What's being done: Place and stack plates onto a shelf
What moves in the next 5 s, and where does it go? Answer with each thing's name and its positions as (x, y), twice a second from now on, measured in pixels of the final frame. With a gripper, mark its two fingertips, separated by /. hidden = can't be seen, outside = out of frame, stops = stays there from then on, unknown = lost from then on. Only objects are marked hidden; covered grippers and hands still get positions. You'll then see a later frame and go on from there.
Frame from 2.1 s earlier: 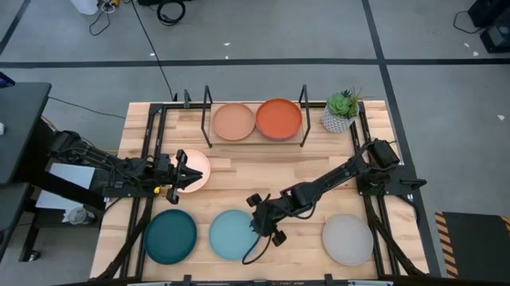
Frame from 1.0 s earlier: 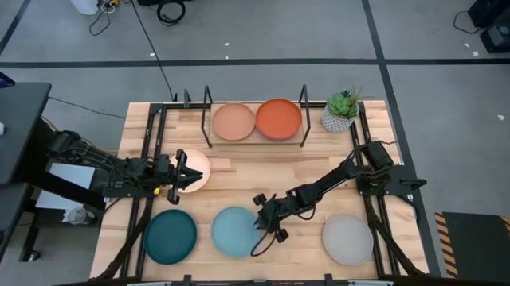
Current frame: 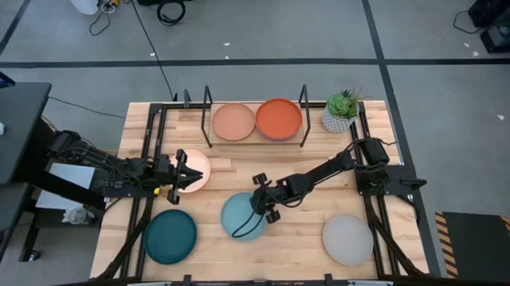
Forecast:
light blue plate: (245, 216) (248, 207) (251, 197) (253, 191) (254, 190) (243, 183) (233, 153) (232, 123) stops
robot's right gripper: (255, 202)/(254, 199) (257, 174)/(257, 171) (256, 209)/(254, 205) (265, 217)/(261, 209) (269, 210)/(267, 207) (259, 206)/(258, 205) (244, 171)/(244, 171) (235, 140)/(235, 139) (239, 139)/(239, 138) stops

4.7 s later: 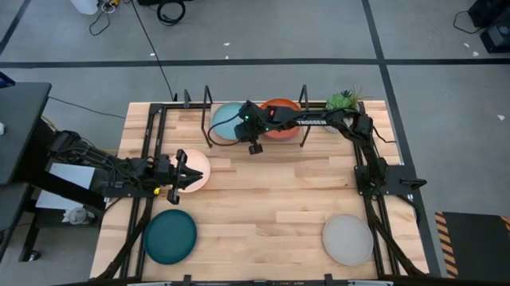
pale pink plate: (188, 171) (188, 171) (188, 171) (188, 171) (188, 171) (188, 171) (188, 171) (188, 171) (202, 174) (231, 159) (238, 131)
robot's left gripper: (203, 173)/(203, 176) (203, 173)/(203, 176) (203, 173)/(203, 176) (203, 172)/(203, 175) (208, 177)/(207, 179) (216, 178)/(218, 183) (206, 186)/(209, 193) (199, 186)/(201, 191) (204, 194)/(204, 194) (237, 186)/(237, 186) (244, 149)/(244, 149)
robot's right gripper: (239, 138)/(239, 136) (235, 151)/(234, 148) (248, 179)/(247, 177) (257, 183)/(256, 182) (270, 184)/(270, 183) (278, 188)/(278, 187) (281, 188)/(281, 187) stops

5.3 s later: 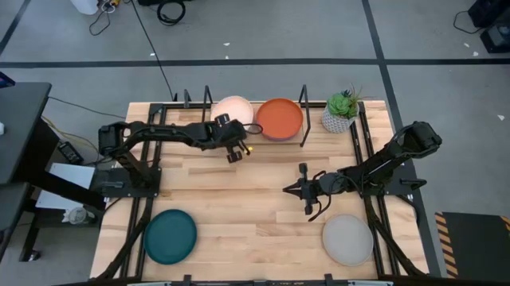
dark teal plate: (171, 237) (171, 237) (171, 237) (171, 237) (171, 237) (171, 237) (171, 237) (171, 237) (171, 237) (182, 235) (224, 199)
robot's left gripper: (239, 139)/(239, 139) (239, 136)/(241, 140) (236, 134)/(238, 139) (227, 135)/(229, 139) (232, 139)/(234, 145) (220, 209)/(224, 213) (200, 234)/(204, 235) (192, 237)/(198, 238) (191, 236)/(198, 238) (201, 243)/(201, 243) (236, 225)/(236, 225)

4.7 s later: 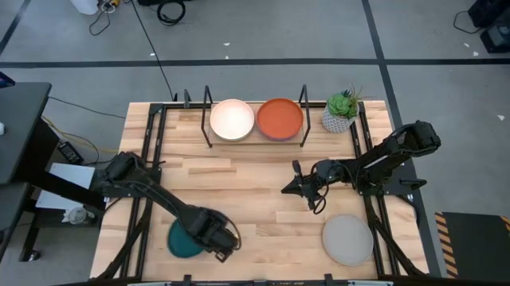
dark teal plate: (190, 234) (247, 175) (259, 155) (272, 134) (281, 118) stops
robot's left gripper: (210, 246)/(210, 246) (246, 200)/(246, 200) (252, 160)/(252, 160) (257, 142)/(257, 142) (265, 131)/(264, 131) (263, 124)/(260, 129) (256, 150)/(254, 154) (248, 190)/(247, 191) (237, 193)/(236, 193) (232, 194)/(232, 194) (230, 194)/(230, 194)
robot's right gripper: (282, 192)/(281, 192) (284, 195)/(283, 194) (288, 200)/(288, 199) (288, 192)/(288, 191) (287, 189)/(287, 188) (287, 184)/(287, 183) (287, 183)/(287, 182) (287, 180)/(287, 179) (286, 180)/(286, 179) (293, 205)/(293, 204) (326, 215)/(325, 209)

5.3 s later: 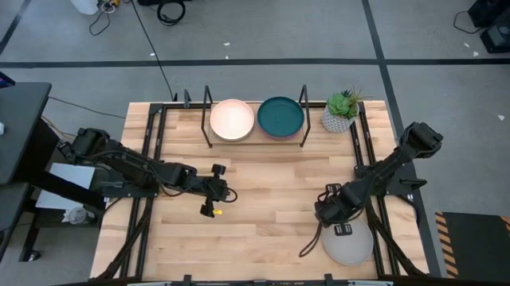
gray plate: (347, 240) (347, 240) (318, 232) (298, 221) (285, 213) (283, 211) (282, 210) (280, 204) (270, 179) (251, 137) (242, 130)
robot's left gripper: (230, 194)/(230, 194) (231, 195)/(231, 195) (245, 195)/(243, 198) (259, 196)/(256, 201) (263, 196)/(260, 201) (269, 204)/(265, 209) (271, 206)/(269, 209) (270, 210)/(268, 211) (263, 189)/(262, 190) (247, 143)/(248, 145) (237, 129)/(237, 131)
robot's right gripper: (334, 218)/(333, 211) (335, 217)/(334, 214) (324, 205)/(324, 205) (298, 199)/(299, 199) (290, 193)/(290, 193) (288, 192)/(289, 192) (286, 189)/(286, 189) (284, 182)/(285, 181) (291, 159)/(292, 157) (294, 170)/(294, 169) (294, 174)/(295, 172)

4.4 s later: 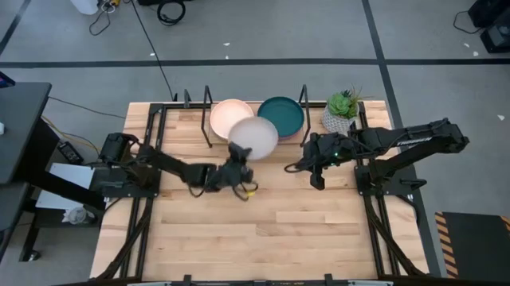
gray plate: (253, 138) (244, 131) (235, 125) (233, 122) stops
robot's left gripper: (251, 150)/(251, 152) (237, 128)/(238, 130) (238, 128)/(239, 133) (243, 137)/(244, 145) (244, 126)/(247, 134) (244, 125)/(248, 134) (230, 157)/(231, 164) (214, 159)/(214, 165) (207, 158)/(208, 164) (205, 153)/(207, 158) (205, 153)/(207, 158)
robot's right gripper: (294, 167)/(294, 166) (295, 174)/(295, 172) (294, 174)/(294, 172) (294, 175)/(294, 173) (294, 177)/(294, 175) (295, 176)/(295, 174) (296, 178)/(296, 177) (306, 175)/(306, 174) (311, 173)/(311, 171) stops

